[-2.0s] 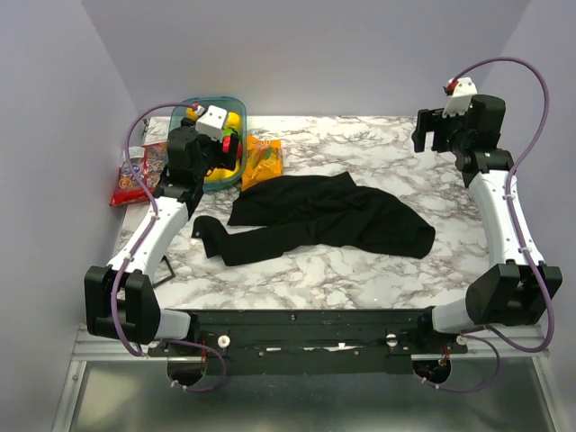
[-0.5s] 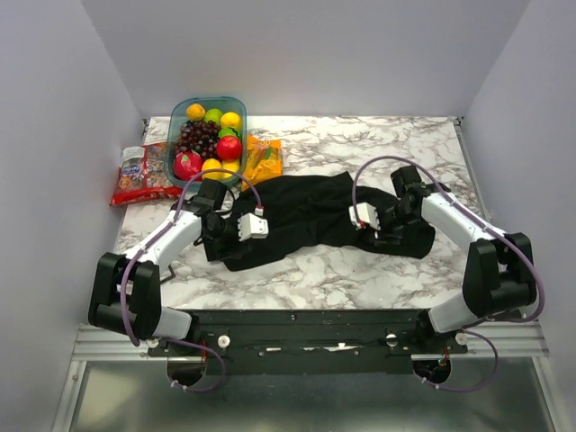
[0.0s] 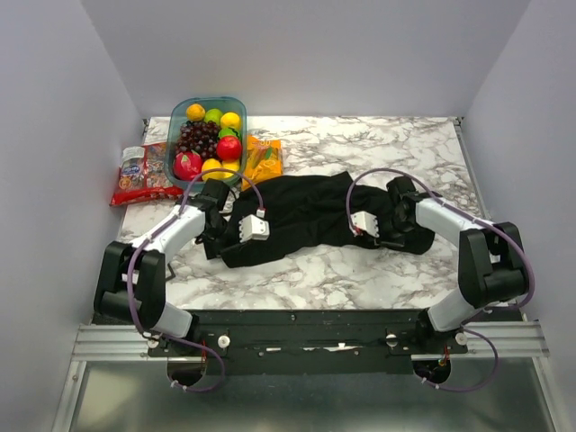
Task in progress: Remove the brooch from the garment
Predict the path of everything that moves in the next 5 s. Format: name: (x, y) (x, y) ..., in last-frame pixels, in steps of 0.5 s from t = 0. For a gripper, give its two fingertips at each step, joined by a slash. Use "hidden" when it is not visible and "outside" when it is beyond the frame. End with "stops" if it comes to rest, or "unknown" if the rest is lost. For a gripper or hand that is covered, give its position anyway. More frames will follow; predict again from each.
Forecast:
black buttoned shirt: (317, 216) (317, 203) (317, 190) (316, 179) (316, 177) (327, 189) (328, 197) stops
robot's left gripper: (239, 253)/(239, 253) (253, 185)/(253, 185) (257, 115)/(257, 115) (263, 83)/(263, 83) (261, 75)/(261, 75) (252, 78)/(260, 78) (241, 184)/(252, 198) (240, 217)/(243, 230) (242, 228)/(244, 239) (241, 233)/(241, 233) (241, 232)/(241, 232)
robot's right gripper: (382, 244)/(382, 244) (376, 213)/(377, 206) (368, 226)/(370, 204) (330, 216)/(333, 190) (315, 187)/(322, 171) (338, 160)/(338, 160) (381, 141)/(381, 141) (343, 173)/(346, 166) (315, 201)/(317, 189) (298, 201)/(301, 184) (305, 189)/(307, 180)

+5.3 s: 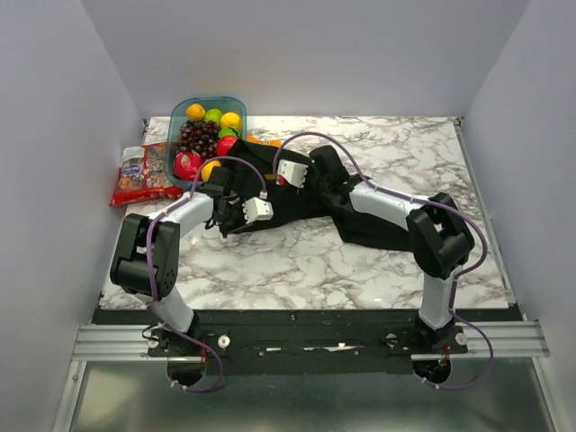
black buttoned shirt: (328, 198) (346, 192) (359, 192) (358, 202) (358, 204) (360, 201) (311, 205) (261, 215) (259, 225) stops
robot's left gripper: (241, 232)/(241, 232) (228, 160)/(228, 160) (210, 114)/(211, 116) (269, 215)/(271, 231) (295, 238)/(298, 255) (295, 246)/(295, 246) (260, 119)/(260, 119) (251, 186)/(251, 186) (244, 192)/(244, 192) (239, 184)/(239, 184) (238, 182)/(238, 182)
robot's right gripper: (313, 178)/(313, 178) (401, 103)/(401, 103) (425, 100)/(425, 100) (412, 130)/(412, 130) (410, 133)/(410, 133) (410, 136)/(410, 136) (459, 83)/(459, 83) (374, 207)/(380, 195) (333, 266)/(329, 249) (315, 248)/(313, 238) (303, 235)/(301, 224)

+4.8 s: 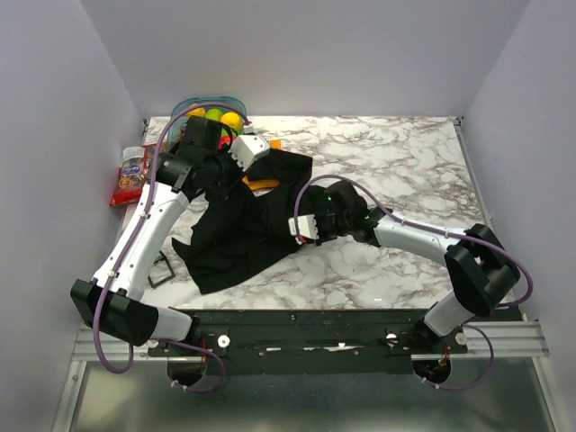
black buttoned shirt: (256, 223) (264, 216) (282, 198) (312, 197) (315, 218) (300, 242) (292, 234) (292, 229) (298, 231) (324, 236) (324, 236)
round shiny brooch: hidden hidden (347, 176) (381, 191) (409, 213) (372, 213) (348, 192) (339, 188) (345, 189) (370, 192) (370, 192)
robot's left gripper: (237, 184)/(237, 184) (240, 181)/(240, 181) (226, 138)/(226, 138) (199, 98)/(199, 98) (210, 104)/(210, 104) (237, 175)/(237, 175) (222, 159)/(222, 159) (213, 154)/(225, 163) (232, 206)/(240, 216) (238, 207)/(246, 217) (241, 207)/(248, 217)
robot's right gripper: (308, 233)/(307, 226) (303, 240)/(303, 240) (373, 128)/(373, 128) (457, 135)/(457, 135) (476, 147)/(476, 147) (399, 190)/(399, 190) (388, 157)/(390, 155) (369, 167)/(375, 157) (377, 232)/(377, 223) (399, 200)/(400, 187) (359, 195)/(362, 177)

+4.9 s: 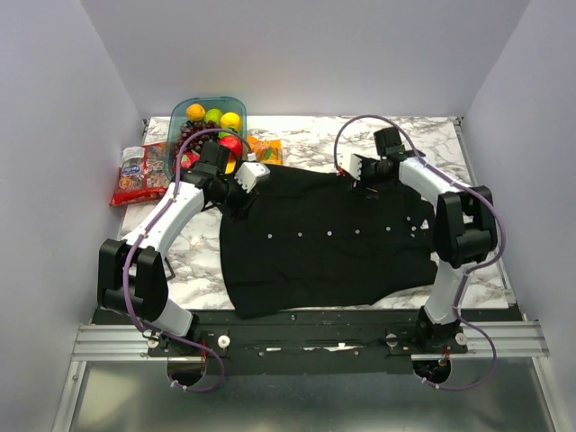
robot's left gripper: (240, 209)/(248, 218) (241, 207)/(249, 216) (243, 206)/(251, 215) (254, 194)/(262, 202) (255, 197)/(263, 204) (284, 185)/(291, 191) (317, 184)/(323, 187) (314, 189)/(321, 192) stops
robot's right gripper: (361, 194)/(363, 175) (363, 190)/(367, 172) (369, 191)/(373, 176) (369, 202)/(369, 190) (370, 191)/(368, 178) (376, 158)/(380, 149) (375, 197)/(381, 192) (373, 193)/(381, 190) (373, 190)/(380, 187) (369, 191)/(375, 187) (367, 191)/(372, 186)

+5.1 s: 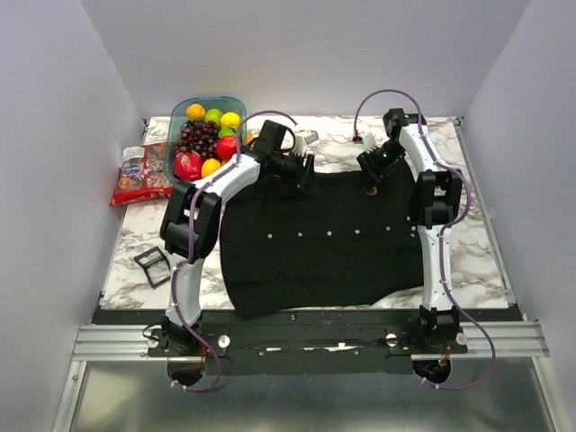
black buttoned shirt: (324, 236) (326, 243) (326, 243) (312, 243) stops
round shiny brooch: (371, 190) (378, 196) (379, 191) hidden (331, 185) (333, 188) (329, 191) stops
robot's left gripper: (315, 189)/(321, 192) (315, 189)/(321, 192) (313, 190)/(319, 193) (302, 185)/(308, 191) (300, 187)/(304, 198) (319, 180)/(320, 191) (328, 176)/(328, 183) (326, 184)/(326, 189) (324, 185)/(324, 191) (326, 188)/(325, 196) (327, 193)/(327, 193)
robot's right gripper: (366, 192)/(373, 186) (370, 206)/(376, 199) (371, 197)/(378, 190) (336, 178)/(341, 174) (326, 183)/(325, 186) (329, 189)/(328, 190) (327, 193)/(326, 193) stops

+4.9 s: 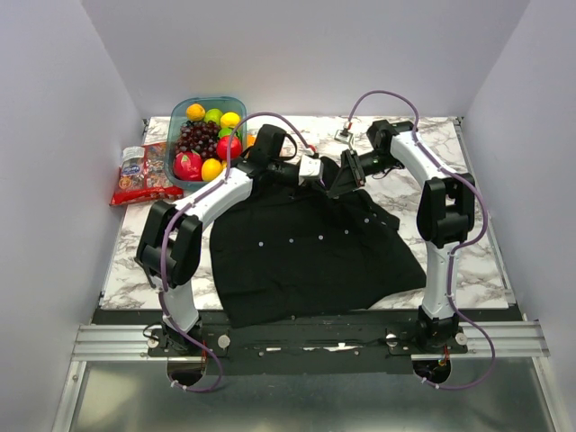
round shiny brooch: (330, 193) (330, 188) hidden hidden hidden (314, 201) (310, 202) stops
robot's left gripper: (327, 192)/(327, 192) (326, 188)/(326, 188) (320, 181)/(320, 181) (311, 183)/(311, 183) (309, 195)/(309, 195) (311, 199)/(311, 199) (307, 200)/(307, 200) (307, 197)/(307, 197) (307, 197)/(307, 197) (302, 194)/(303, 201) (305, 194)/(312, 204)
robot's right gripper: (327, 196)/(327, 196) (335, 185)/(336, 180) (345, 190)/(349, 182) (339, 183)/(343, 175) (323, 199)/(326, 187) (319, 198)/(321, 191) (314, 201)/(315, 195) (312, 192)/(313, 187) (310, 196)/(311, 195) (310, 194)/(310, 194) (309, 199)/(309, 199)

